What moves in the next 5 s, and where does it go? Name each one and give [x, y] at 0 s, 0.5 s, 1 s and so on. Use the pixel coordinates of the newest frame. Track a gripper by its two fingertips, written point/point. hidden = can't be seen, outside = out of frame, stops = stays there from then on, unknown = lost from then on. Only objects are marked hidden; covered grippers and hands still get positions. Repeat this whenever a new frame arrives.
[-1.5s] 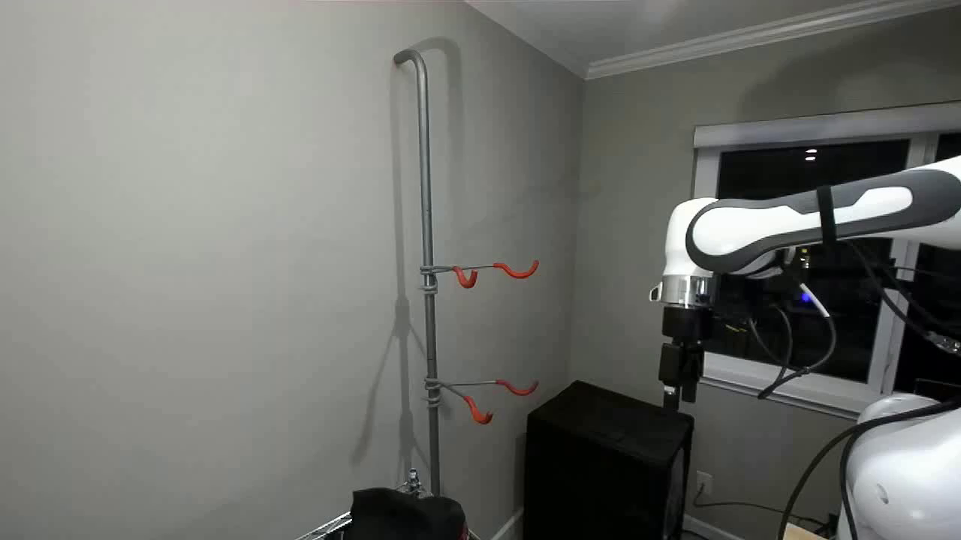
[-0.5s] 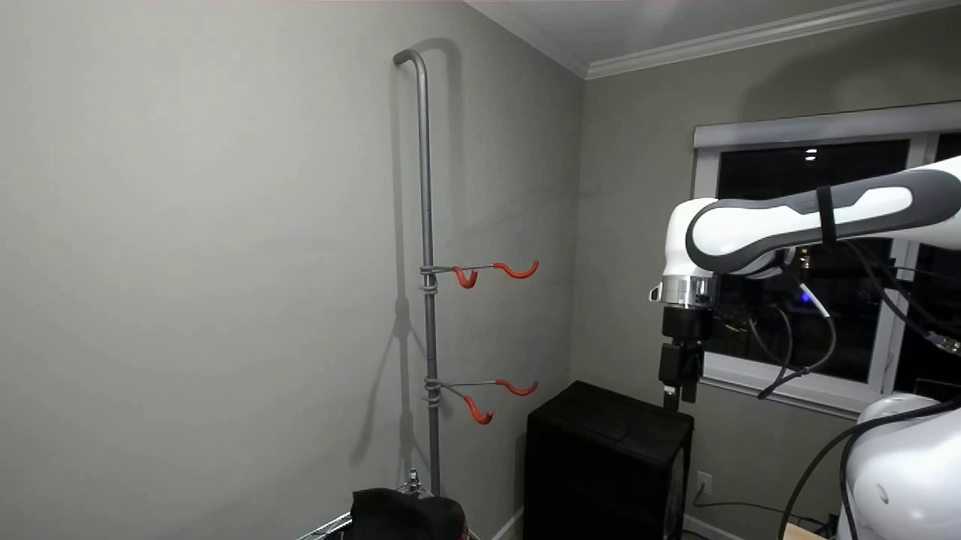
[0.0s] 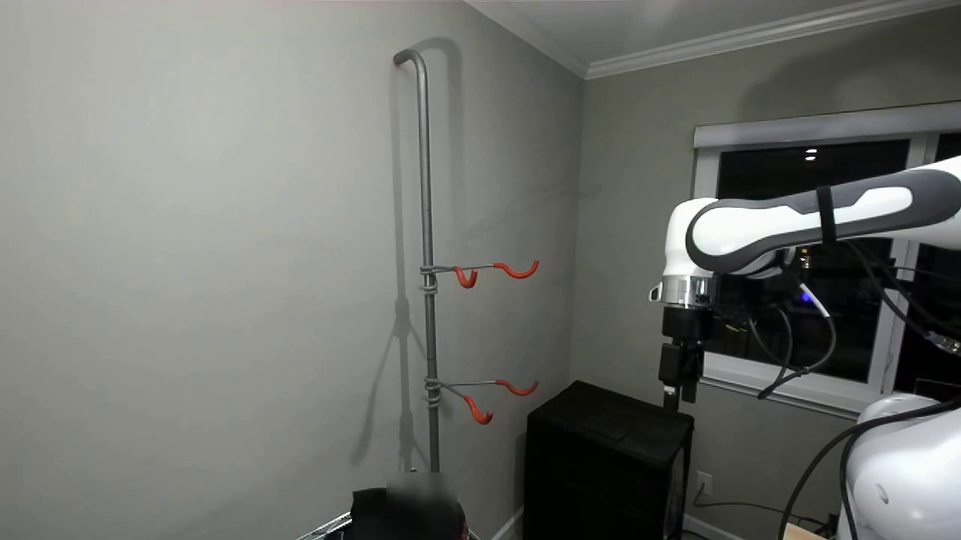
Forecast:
black cap with red logo: [408, 519] [408, 519] [408, 519] [408, 519] [408, 519] [408, 519] [408, 519] [408, 519] [407, 521] [404, 511] [398, 492]
gripper: [689, 402]/[671, 409] [666, 392]/[651, 402] [606, 410]/[597, 431] [540, 438]/[529, 476] [483, 449]/[468, 488] [477, 455]/[461, 493] [450, 479]/[430, 516] [435, 491]/[419, 528] [417, 511]/[409, 529] [410, 512]/[408, 516] [405, 468]/[403, 471]

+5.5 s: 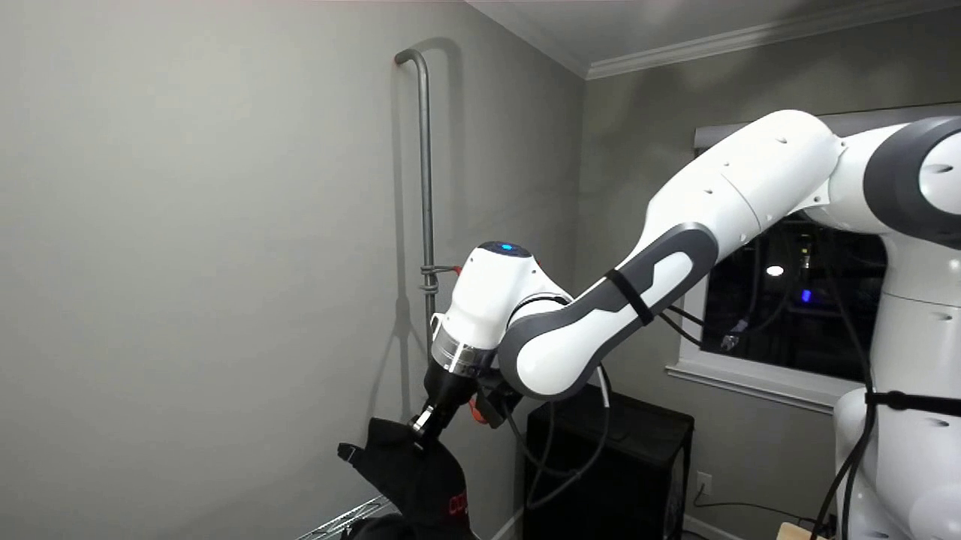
black cap with red logo: [420, 483] [484, 469] [543, 438] [584, 412] [586, 399] [589, 386] [590, 381] [582, 381] [556, 381] [550, 391] [543, 409]
gripper: [421, 452]/[419, 454] [481, 437]/[478, 438] [538, 402]/[535, 404] [599, 364]/[596, 365] [605, 359]/[603, 360] [588, 361]/[586, 362] [586, 357]/[584, 359] [580, 354]/[579, 355] [554, 356]/[552, 358] [551, 365]/[550, 366] [544, 376]/[542, 378]

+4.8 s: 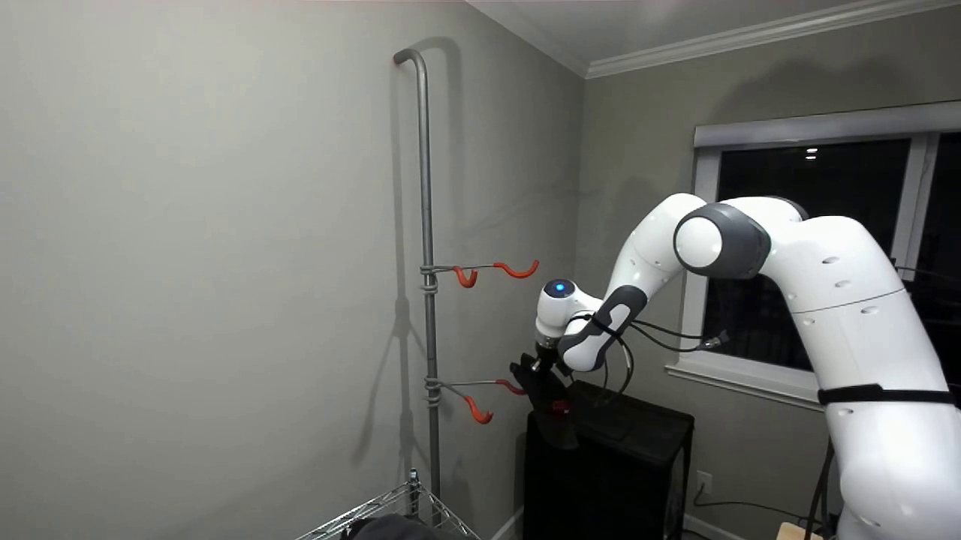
black cap with red logo: [548, 401] [535, 422] [528, 437] [526, 438] [526, 437] [536, 444] [536, 444] [534, 443] [528, 441] stops
gripper: [546, 374]/[544, 375] [544, 376]/[542, 378] [549, 367]/[537, 377] [550, 362]/[530, 379] [547, 361]/[526, 378] [555, 373]/[533, 390] [537, 391]/[512, 412] [488, 426]/[464, 464] [451, 463]/[430, 507] [425, 508]/outside [414, 537]/outside

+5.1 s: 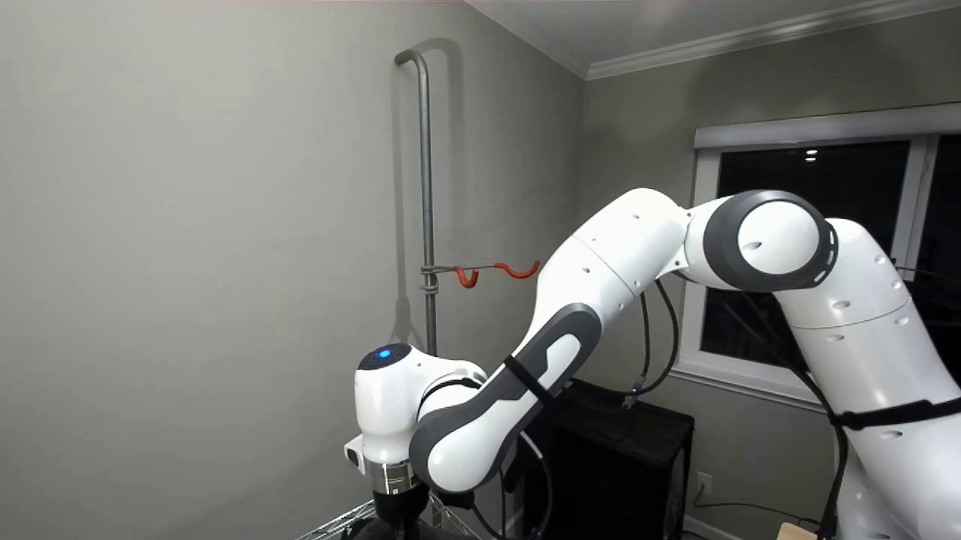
grey cap with red logo: [399, 534] [399, 534] [396, 530] [393, 526] [407, 497] [436, 446] [480, 402] [539, 362] [565, 309] [558, 257] [540, 259]
gripper: [413, 538]/outside [403, 533]/outside outside outside [403, 453]/[403, 455] [428, 392]/[427, 394] [494, 362]/[493, 364] [550, 328]/[549, 329] [575, 278]/[574, 279] [566, 230]/[565, 230] [551, 232]/[549, 232]

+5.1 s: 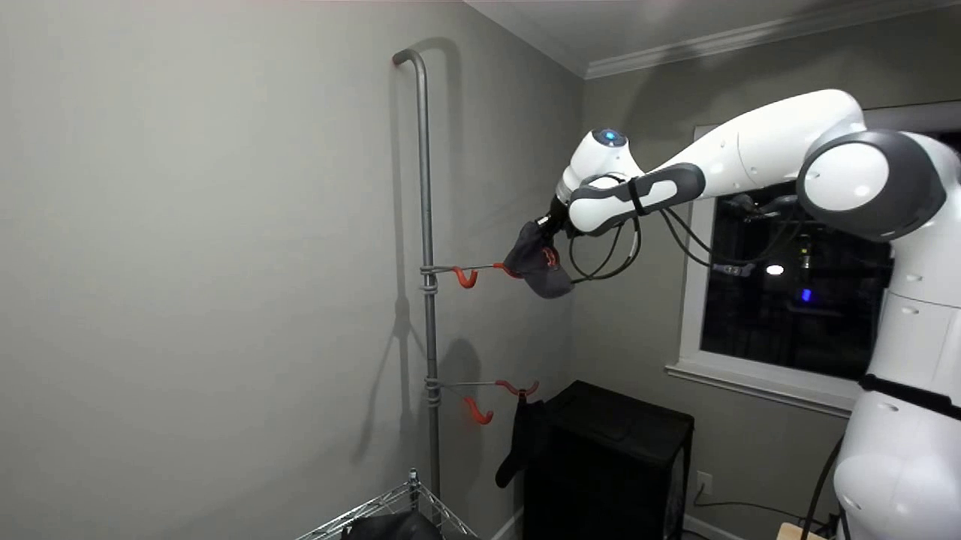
grey cap with red logo: [538, 260] [533, 271] [529, 282] [526, 291] stops
gripper: [548, 238]/[546, 238] [535, 256]/[533, 256] [544, 252]/[537, 254] [557, 250]/[539, 256] [559, 259]/[537, 268] [554, 294]/[535, 309] [525, 355]/[507, 380] [494, 429]/[479, 465] [470, 495]/[460, 538] [446, 537]/outside outside

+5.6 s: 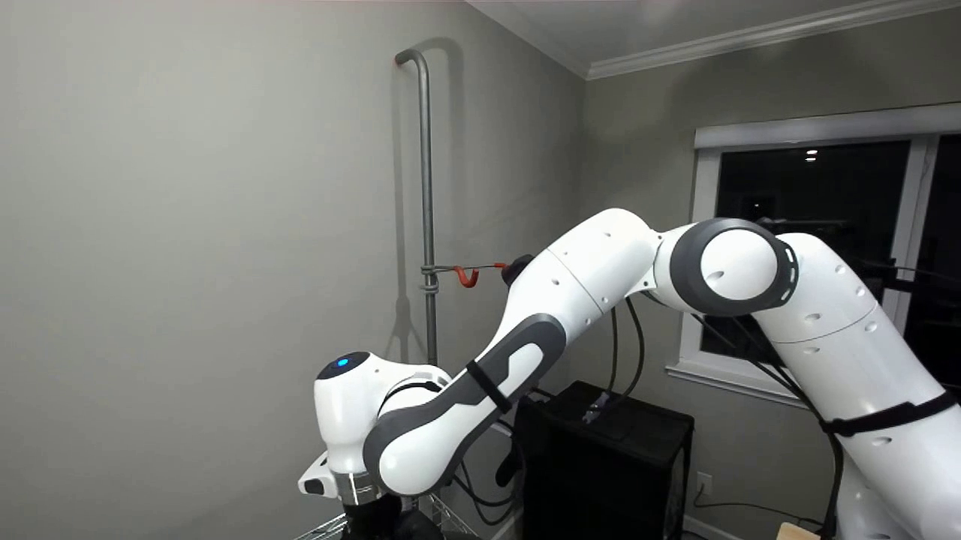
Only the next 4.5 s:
plain black cap: [393, 530] [393, 531] [393, 532] [392, 532] [383, 518] [383, 470] [405, 428] [442, 401] [480, 386] [502, 376]
gripper: outside outside outside outside [356, 531]/[356, 532] [377, 424]/[376, 425] [406, 388]/[405, 389] [443, 364]/[442, 366] [483, 349]/[482, 351] [506, 341]/[505, 343]

